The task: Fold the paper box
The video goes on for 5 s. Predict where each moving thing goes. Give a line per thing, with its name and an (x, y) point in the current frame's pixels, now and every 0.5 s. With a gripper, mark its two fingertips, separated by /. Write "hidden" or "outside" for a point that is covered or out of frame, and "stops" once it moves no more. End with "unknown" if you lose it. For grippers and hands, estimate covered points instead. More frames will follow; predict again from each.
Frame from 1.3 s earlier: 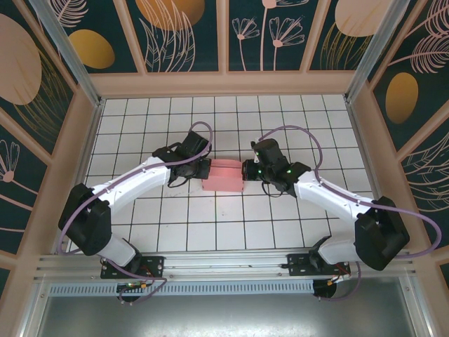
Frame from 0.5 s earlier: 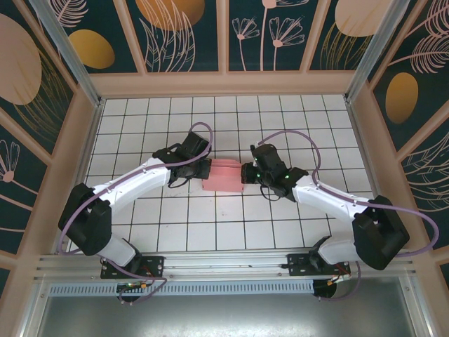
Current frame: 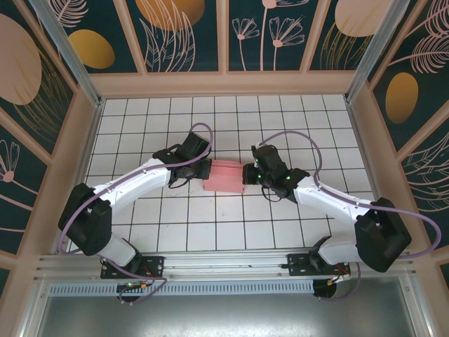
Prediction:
robot's left gripper: (204, 169)/(204, 169) (204, 170)/(204, 170) (205, 170)/(205, 170) (206, 171)/(206, 171) (204, 173)/(209, 174) (195, 177)/(210, 180) (195, 171)/(213, 170) (201, 171)/(208, 171) stops
robot's right gripper: (245, 171)/(246, 171) (246, 172)/(246, 172) (240, 171)/(253, 170) (235, 159)/(250, 158) (235, 167)/(249, 167) (235, 169)/(249, 168) (235, 169)/(249, 169) (235, 169)/(249, 169) (245, 161)/(252, 163) (247, 169)/(254, 170) (246, 164)/(256, 166)

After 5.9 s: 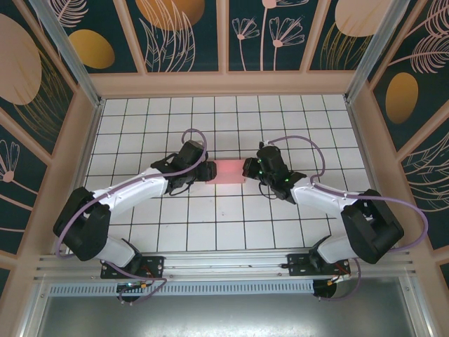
pink paper box: (225, 171) (225, 172) (225, 172) (226, 172) (228, 172) (229, 172) (229, 172) (229, 171) hidden hidden (212, 173)
robot's left gripper: (198, 170)/(212, 169) (193, 165)/(206, 164) (200, 166)/(204, 166) (201, 166)/(205, 165) (195, 155)/(217, 154) (221, 138)/(237, 153) (240, 156)/(247, 175) (241, 163)/(243, 172) (226, 155)/(229, 166) (224, 161)/(226, 180) (211, 145)/(227, 167)
robot's right gripper: (247, 163)/(247, 163) (247, 163)/(247, 163) (247, 163)/(247, 163) (247, 167)/(247, 167) (245, 162)/(256, 164) (266, 152)/(283, 156) (272, 159)/(289, 164) (272, 162)/(288, 166) (271, 163)/(287, 167) (270, 163)/(286, 167) (272, 157)/(293, 161)

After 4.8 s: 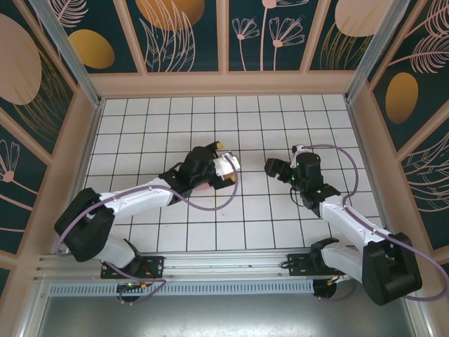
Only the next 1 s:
robot's left gripper: (223, 149)/(233, 173) (165, 145)/(190, 156) (124, 155)/(149, 153)
robot's right gripper: (269, 162)/(288, 166) (285, 143)/(309, 146) (302, 152)/(325, 156)

